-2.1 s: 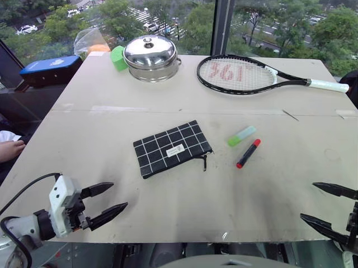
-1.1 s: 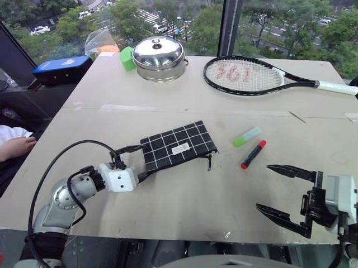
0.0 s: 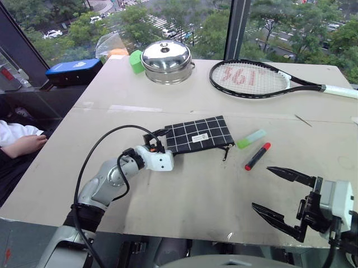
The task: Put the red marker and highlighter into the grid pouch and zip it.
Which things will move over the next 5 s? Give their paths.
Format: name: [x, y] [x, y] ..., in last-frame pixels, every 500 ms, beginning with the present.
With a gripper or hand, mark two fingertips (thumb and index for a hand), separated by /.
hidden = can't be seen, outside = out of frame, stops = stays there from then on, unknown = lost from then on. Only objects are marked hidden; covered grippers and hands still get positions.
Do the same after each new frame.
black grid pouch: [199, 135] [199, 133] [199, 132] [199, 132] [199, 133] [199, 133] [205, 130] [214, 127] [219, 127] [213, 126] [213, 127]
green highlighter: [251, 139] [251, 139] [245, 136] [243, 136] [243, 136] [243, 136] [243, 136] [243, 136] [245, 136] [242, 135] hidden
red and black marker: [258, 156] [258, 156] hidden [249, 154] [249, 154] [249, 154] [249, 154] [249, 154] [251, 154] [248, 154] [247, 153]
left gripper: [171, 129]/[177, 152] [176, 143]/[177, 147] [178, 143]/[180, 146] [178, 144]/[181, 147] [178, 146]/[181, 149] [179, 148]/[182, 151] [185, 144]/[188, 148] [194, 138]/[196, 141] [199, 133]/[201, 136] [192, 130]/[195, 133] [194, 130]/[196, 133]
right gripper: [266, 168]/[252, 204] [263, 163]/[247, 197] [243, 138]/[223, 149] [234, 137]/[222, 143] [232, 137]/[223, 141] [229, 138]/[227, 140] [223, 138]/[221, 141] [205, 138]/[203, 141] [202, 142]/[200, 145] [230, 127]/[221, 134] [214, 124]/[210, 128]
human hand: [45, 136]/[48, 140] [47, 138]/[49, 142] [29, 141]/[31, 145] [27, 142]/[29, 146] [26, 142]/[29, 146] [26, 142]/[29, 146] [26, 142]/[29, 146] [26, 142]/[29, 146] [28, 141]/[30, 145] [26, 143]/[28, 146] [23, 145]/[25, 148]

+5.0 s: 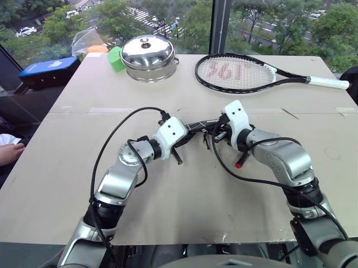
black grid pouch: [213, 127] [203, 125] [197, 118] [195, 118] [198, 120] [202, 117] [213, 120] [211, 122] [205, 125] [206, 127] [210, 127]
green highlighter: hidden [241, 134] [241, 133] [239, 133] [240, 130] [241, 122] hidden hidden hidden hidden hidden
red and black marker: [247, 153] [246, 153] [248, 154] [246, 153] [247, 153] [248, 153] [248, 154] [247, 154] [246, 153] [242, 146] [238, 135]
left gripper: [194, 130]/[196, 133] [190, 131]/[192, 134] [180, 126]/[182, 129] [177, 126]/[179, 130] [177, 126]/[180, 129] [183, 124]/[185, 127] [199, 130]/[201, 134] [196, 132]/[198, 135] [187, 134]/[189, 137] [188, 134]/[190, 138] [193, 134]/[195, 137]
right gripper: [214, 124]/[210, 128] [210, 116]/[205, 133] [237, 113]/[227, 139] [242, 118]/[238, 139] [239, 125]/[237, 135] [237, 118]/[235, 128] [214, 118]/[213, 127] [221, 121]/[222, 141] [240, 137]/[245, 156] [241, 140]/[243, 150] [236, 130]/[235, 137]

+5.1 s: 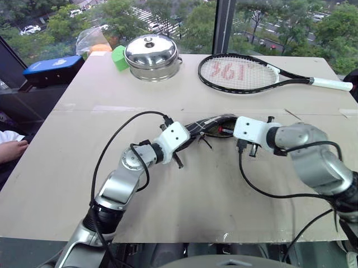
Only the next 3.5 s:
black grid pouch: [210, 127] [214, 124] [216, 123] [217, 123] [213, 122] [212, 124] [214, 130] [214, 138]
red and black marker: [237, 132] hidden [215, 121] hidden hidden hidden hidden hidden
left gripper: [194, 134]/[196, 137] [198, 132]/[200, 136] [196, 130]/[198, 133] [196, 130]/[198, 133] [194, 131]/[196, 134] [194, 131]/[196, 135] [179, 140]/[184, 150] [147, 161]/[156, 181]
right gripper: [235, 128]/[234, 135] [219, 121]/[215, 132] [226, 121]/[217, 135] [207, 130]/[199, 137] [204, 128]/[201, 131] [232, 130]/[230, 133] [278, 140]/[269, 151] [327, 163]/[304, 186]

